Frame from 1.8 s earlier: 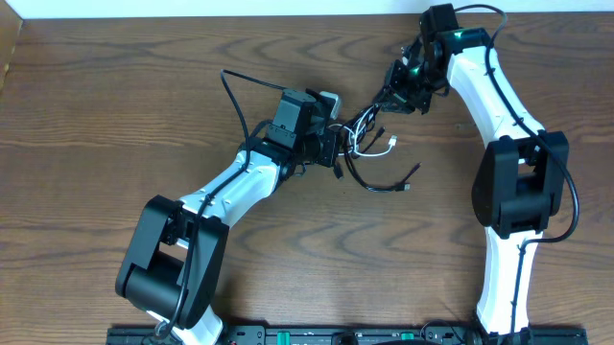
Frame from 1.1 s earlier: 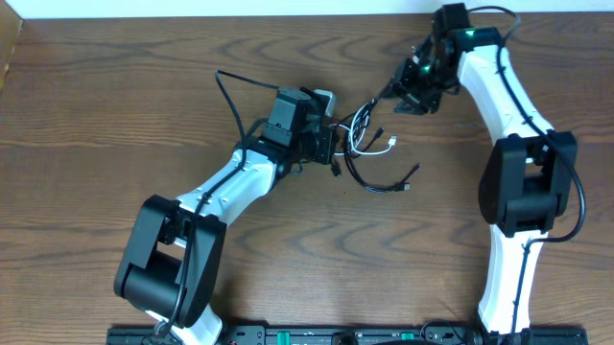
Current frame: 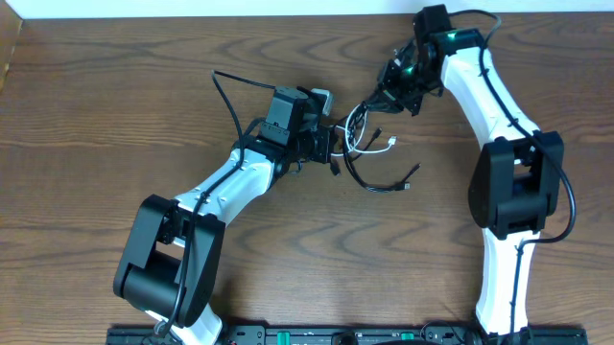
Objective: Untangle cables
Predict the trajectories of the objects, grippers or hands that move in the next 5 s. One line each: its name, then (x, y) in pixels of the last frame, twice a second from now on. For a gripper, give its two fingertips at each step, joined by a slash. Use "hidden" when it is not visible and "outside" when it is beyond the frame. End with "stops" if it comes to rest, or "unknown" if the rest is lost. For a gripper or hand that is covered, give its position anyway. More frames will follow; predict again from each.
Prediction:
black cable: (364, 151) (363, 144) (353, 147) (349, 145) (346, 144) (343, 141) (341, 137) (338, 134) (337, 137) (338, 138) (348, 133)
white cable: (359, 135) (356, 134) (341, 137) (336, 139) (332, 140) (329, 138) (328, 134) (327, 132) (328, 138) (328, 138) (334, 132)
robot's left gripper: (336, 136)/(338, 136) (319, 140)/(336, 143) (308, 109)/(326, 109) (311, 115)/(324, 111) (312, 118)/(324, 112) (319, 118)/(331, 112) (319, 138)/(335, 131) (314, 146)/(331, 143) (317, 154)/(332, 153) (316, 153)/(334, 153) (306, 127)/(327, 126)
robot's right gripper: (367, 105)/(367, 106) (364, 103)/(364, 103) (342, 108)/(342, 108) (327, 109)/(327, 109) (327, 109)/(327, 109) (324, 101)/(324, 101) (343, 70)/(343, 70) (399, 33)/(424, 20) (354, 79)/(374, 72) (325, 103)/(335, 97) (335, 100)/(335, 100)

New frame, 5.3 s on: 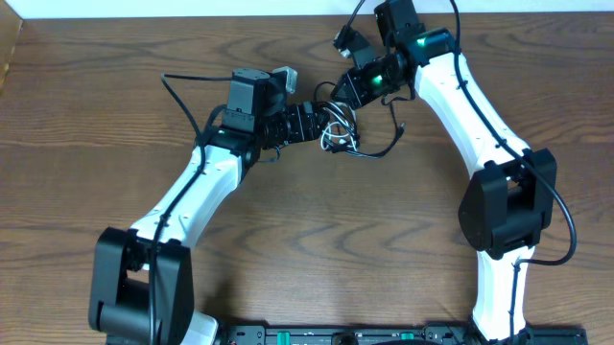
black cable: (354, 130) (352, 132) (351, 137) (359, 136) (359, 142) (358, 147) (357, 144) (357, 134) (354, 125) (359, 122) (353, 131)
white cable: (338, 128) (339, 136) (342, 143) (347, 141) (343, 144) (338, 146) (339, 141) (343, 127) (343, 121) (349, 119) (342, 129)
robot's left gripper: (305, 119)/(330, 116) (315, 121)/(337, 112) (333, 143)/(341, 140) (335, 145)/(344, 143) (325, 143)/(341, 144) (282, 153)/(304, 151) (258, 155)/(280, 148) (256, 148)/(283, 141) (296, 93)/(319, 98) (314, 93)/(332, 103) (311, 87)/(329, 97)
robot's right gripper: (332, 96)/(332, 96) (328, 99)/(328, 99) (329, 96)/(329, 96) (379, 46)/(379, 46) (386, 68)/(410, 61) (357, 93)/(377, 83) (329, 123)/(337, 119) (351, 101)/(351, 101) (362, 89)/(362, 89) (364, 88)/(364, 88) (356, 100)/(356, 100)

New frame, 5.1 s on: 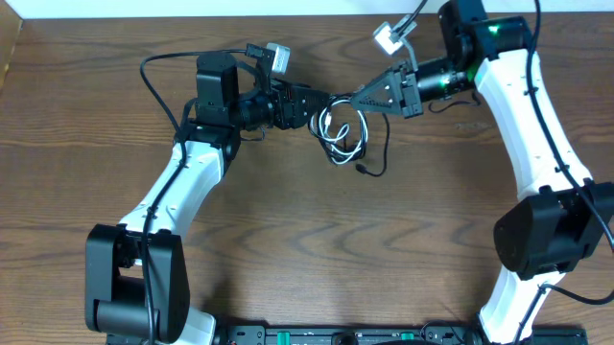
black cable: (351, 133) (342, 149) (346, 147) (350, 143) (350, 140) (338, 137) (325, 130) (310, 125) (306, 120) (305, 119) (317, 118)
white cable: (340, 131) (335, 151) (326, 153) (319, 151) (320, 146) (322, 136) (317, 121) (309, 116) (309, 109) (309, 107) (314, 105)
robot's left gripper: (312, 88)/(328, 96) (316, 114)/(330, 117) (322, 136)/(323, 136) (291, 142)/(292, 142) (299, 129)/(300, 129) (308, 122)/(309, 122) (307, 102)/(308, 101) (307, 97)/(308, 96) (306, 88)/(307, 87) stops
robot's right gripper: (351, 103)/(351, 103) (339, 112)/(339, 112) (350, 110)/(350, 110) (388, 95)/(388, 95) (393, 94)/(393, 94) (349, 114)/(349, 114) (318, 108)/(318, 108) (307, 102)/(321, 94) (347, 101)/(359, 99) (318, 124)/(328, 123) (332, 130)/(341, 129)

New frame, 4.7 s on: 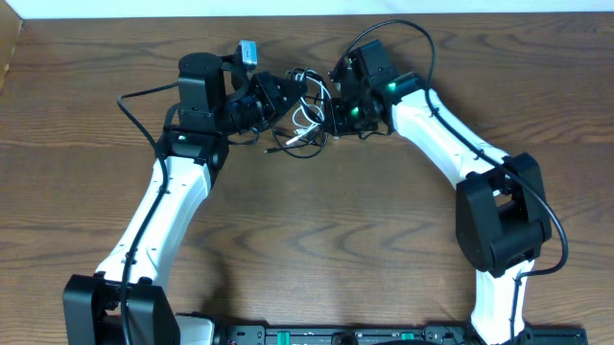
black cable: (304, 119) (326, 117) (317, 86) (347, 107) (339, 92) (330, 77) (321, 61) (324, 84) (357, 105) (390, 126) (406, 142)
white cable: (309, 107) (318, 103) (279, 83) (295, 102) (303, 83) (312, 65) (321, 46) (332, 78) (346, 110) (361, 143) (371, 166)
robot's left gripper: (305, 86)/(306, 85) (300, 81)/(301, 80) (260, 63)/(261, 62) (283, 83)/(284, 83) (305, 65)/(306, 65) (302, 28)/(303, 29) (304, 31)/(304, 32) (323, 66)/(323, 66) (345, 124)/(344, 125) (344, 129)/(344, 130) (347, 123)/(345, 130)
robot's right gripper: (324, 126)/(330, 126) (353, 135)/(361, 135) (428, 138)/(436, 139) (465, 129)/(468, 129) (423, 135)/(423, 135) (356, 134)/(356, 134) (301, 124)/(301, 124) (327, 80)/(327, 80) (426, 54)/(426, 54) (503, 70)/(503, 70) (532, 87)/(532, 87)

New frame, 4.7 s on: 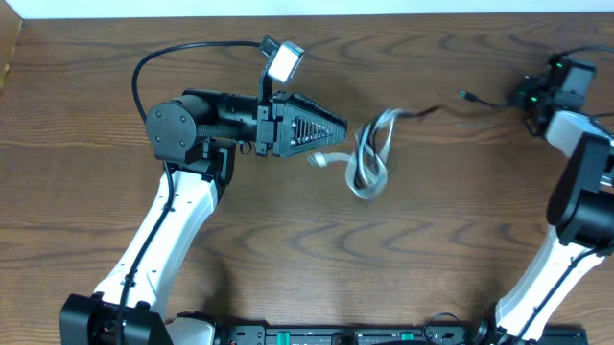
black cable: (403, 134) (408, 148) (414, 162) (417, 173) (412, 176) (414, 183) (413, 184) (412, 186) (412, 187) (409, 187) (404, 180)
white cable: (366, 156) (373, 172) (380, 188) (386, 201) (386, 200) (386, 200) (383, 202) (380, 203) (378, 204) (378, 204) (374, 194)
robot's left gripper: (345, 129)/(343, 136) (349, 121)/(347, 123) (346, 125)/(346, 121) (308, 108)/(308, 99) (288, 152)/(297, 139) (283, 141)/(302, 136) (263, 156)/(285, 154) (249, 145)/(278, 143) stops
robot's right gripper: (526, 85)/(526, 85) (529, 77)/(529, 77) (491, 118)/(526, 136) (513, 123)/(559, 146) (476, 101)/(506, 112) (479, 185)/(528, 195) (496, 218)/(546, 208) (543, 125)/(594, 125) (397, 115)/(412, 121) (375, 152)/(384, 158) (380, 158)/(380, 158)

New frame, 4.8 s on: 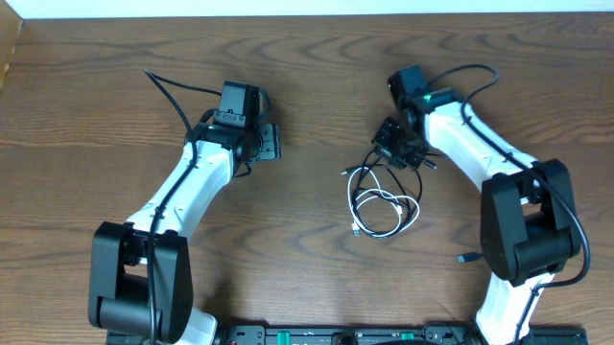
black cable: (408, 188) (398, 167) (388, 147) (381, 144) (375, 152) (368, 156) (360, 156) (355, 149) (322, 118) (261, 113) (259, 134)
white cable: (378, 204) (369, 178) (360, 151) (356, 147) (355, 156) (350, 163) (344, 166) (334, 160) (297, 134) (265, 127) (279, 140)
robot's left gripper: (248, 143)/(277, 141) (248, 143)/(277, 141) (248, 143)/(277, 141) (257, 142)/(283, 139) (306, 122)/(325, 121) (310, 121)/(328, 121) (314, 121)/(332, 120) (322, 122)/(323, 122) (286, 67)/(287, 67) (257, 20)/(259, 20) (239, 25)/(240, 24)
robot's right gripper: (379, 156)/(387, 161) (352, 115)/(352, 115) (345, 100)/(345, 100) (342, 113)/(342, 113) (340, 118)/(340, 118) (329, 116)/(329, 116) (322, 120)/(322, 120) (328, 117)/(328, 117) (369, 110)/(369, 110) (352, 108)/(357, 109) (315, 109)/(326, 112)

